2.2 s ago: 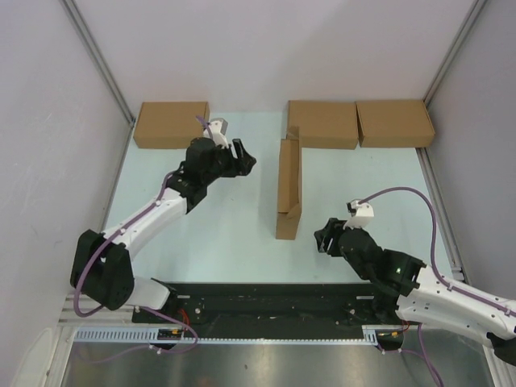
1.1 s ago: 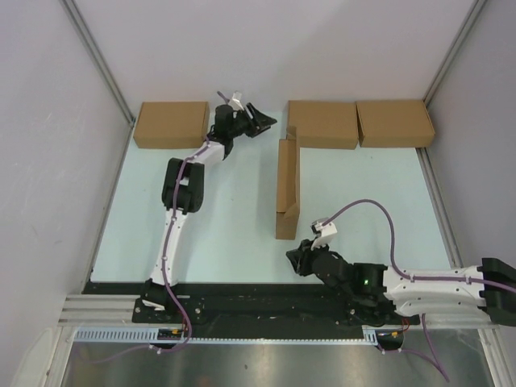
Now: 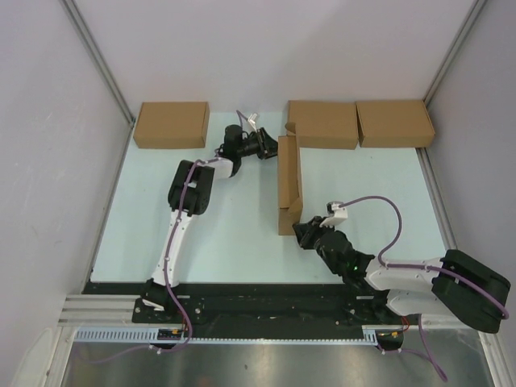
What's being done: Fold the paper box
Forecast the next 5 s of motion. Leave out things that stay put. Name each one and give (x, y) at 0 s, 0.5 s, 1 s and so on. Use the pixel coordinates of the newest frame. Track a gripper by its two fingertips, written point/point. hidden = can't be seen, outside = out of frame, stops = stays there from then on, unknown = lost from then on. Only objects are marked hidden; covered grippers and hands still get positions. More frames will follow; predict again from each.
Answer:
brown cardboard box: (289, 184) (293, 185) (295, 193) (297, 203) (291, 207) (285, 212) (283, 212) (282, 211) (280, 210) (284, 209) (288, 207)
robot's left gripper: (286, 150)/(288, 149) (279, 159)/(280, 157) (267, 165)/(268, 163) (263, 177)/(264, 175) (248, 167)/(253, 164) (233, 183)/(244, 176) (239, 183)/(253, 174) (251, 186)/(267, 181) (256, 184)/(261, 183) (254, 184)/(257, 184) (250, 184)/(254, 186)
robot's right gripper: (295, 224)/(296, 224) (304, 222)/(305, 222) (317, 223)/(319, 223) (321, 234)/(323, 234) (326, 219)/(339, 222) (322, 223)/(340, 231) (307, 220)/(325, 233) (305, 218)/(323, 229) (309, 218)/(320, 223) (313, 217)/(326, 218) (318, 219)/(333, 217)

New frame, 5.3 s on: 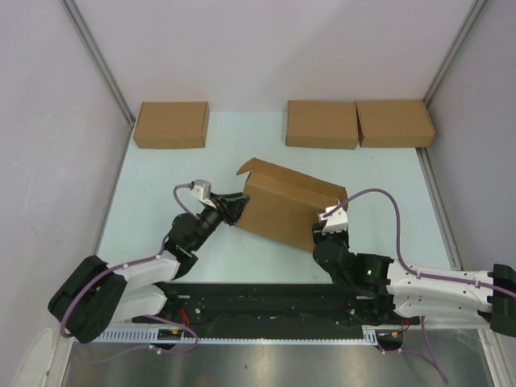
brown cardboard box: (290, 206) (287, 217) (284, 220) stops
robot's left gripper: (244, 194)/(249, 196) (238, 210)/(244, 212) (234, 212)/(242, 213) (227, 216)/(237, 217) (220, 228)/(231, 228) (200, 210)/(222, 208) (186, 183)/(213, 183) (203, 184)/(225, 188) (209, 182)/(230, 189) (211, 184)/(231, 191) (215, 188)/(233, 196)
robot's right gripper: (318, 226)/(330, 223) (319, 235)/(328, 233) (316, 244)/(329, 240) (307, 247)/(331, 241) (302, 250)/(329, 242) (324, 229)/(351, 225) (328, 218)/(354, 214) (326, 215)/(342, 212) (329, 212)/(335, 211) stops

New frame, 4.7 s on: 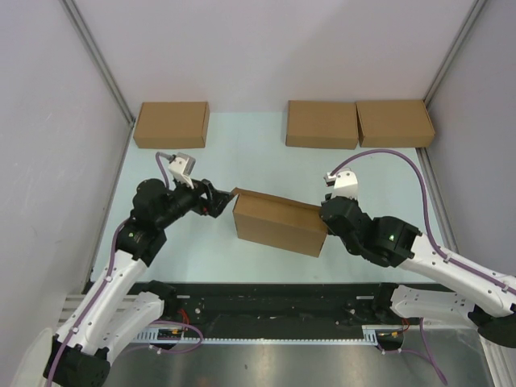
robot's left gripper: (212, 185)/(232, 193) (216, 191)/(233, 200) (223, 189)/(235, 195) (233, 191)/(233, 191) (232, 197)/(232, 197) (231, 199)/(231, 199) (232, 201)/(232, 201) (232, 201)/(232, 201) (231, 201)/(231, 201) (233, 200)/(233, 200) (236, 200)/(236, 200)

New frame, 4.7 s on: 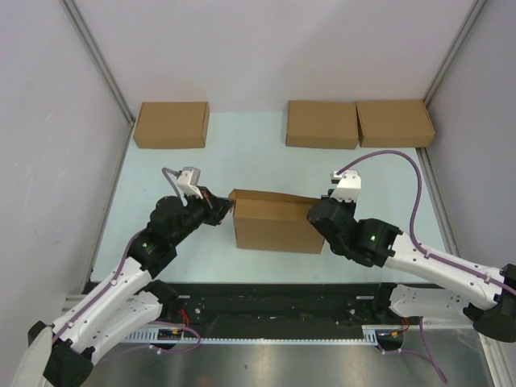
robot's left gripper: (233, 200)/(233, 200) (237, 201)/(237, 201) (234, 205)/(234, 205) (233, 209)/(233, 209) (232, 210)/(232, 210) (231, 210)/(231, 210) (231, 210)/(231, 210) (230, 210)/(230, 210) (231, 210)/(231, 210) (227, 214)/(232, 214) (221, 216)/(228, 217)
robot's right gripper: (330, 204)/(330, 204) (332, 205)/(332, 205) (330, 206)/(330, 206) (329, 209)/(329, 209) (312, 220)/(334, 217) (317, 214)/(340, 212) (318, 216)/(331, 214) (327, 218)/(333, 217) (328, 216)/(328, 216) stops

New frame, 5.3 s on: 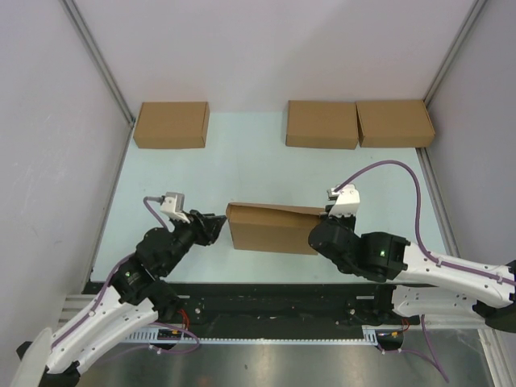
brown cardboard box: (275, 228) (275, 228) (275, 228) (275, 228) (275, 227) (278, 227) (282, 227) (285, 227) (288, 228) stops
robot's left gripper: (215, 214)/(225, 215) (219, 208)/(226, 210) (226, 205)/(230, 207) (229, 206)/(229, 206) (230, 207)/(230, 207) (233, 208)/(233, 208) (236, 210)/(236, 210) (242, 212)/(242, 212) (243, 215)/(243, 215) (246, 219)/(246, 219) (246, 219)/(246, 219)
robot's right gripper: (327, 217)/(327, 217) (327, 216)/(327, 216) (327, 216)/(327, 216) (326, 216)/(326, 216) (325, 217)/(325, 217) (327, 217)/(327, 217) (330, 218)/(330, 218) (335, 218)/(335, 218) (337, 218)/(337, 218) (324, 224)/(342, 221) (320, 218)/(344, 215)

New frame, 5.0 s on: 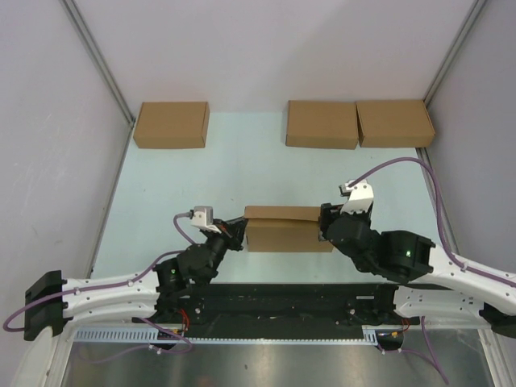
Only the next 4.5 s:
robot's left gripper: (246, 219)/(246, 219) (244, 222)/(252, 223) (240, 223)/(250, 225) (237, 229)/(252, 233) (226, 229)/(246, 233) (210, 219)/(232, 219) (233, 214)/(249, 212) (243, 214)/(254, 213) stops
robot's right gripper: (321, 217)/(345, 214) (329, 209)/(354, 210) stops

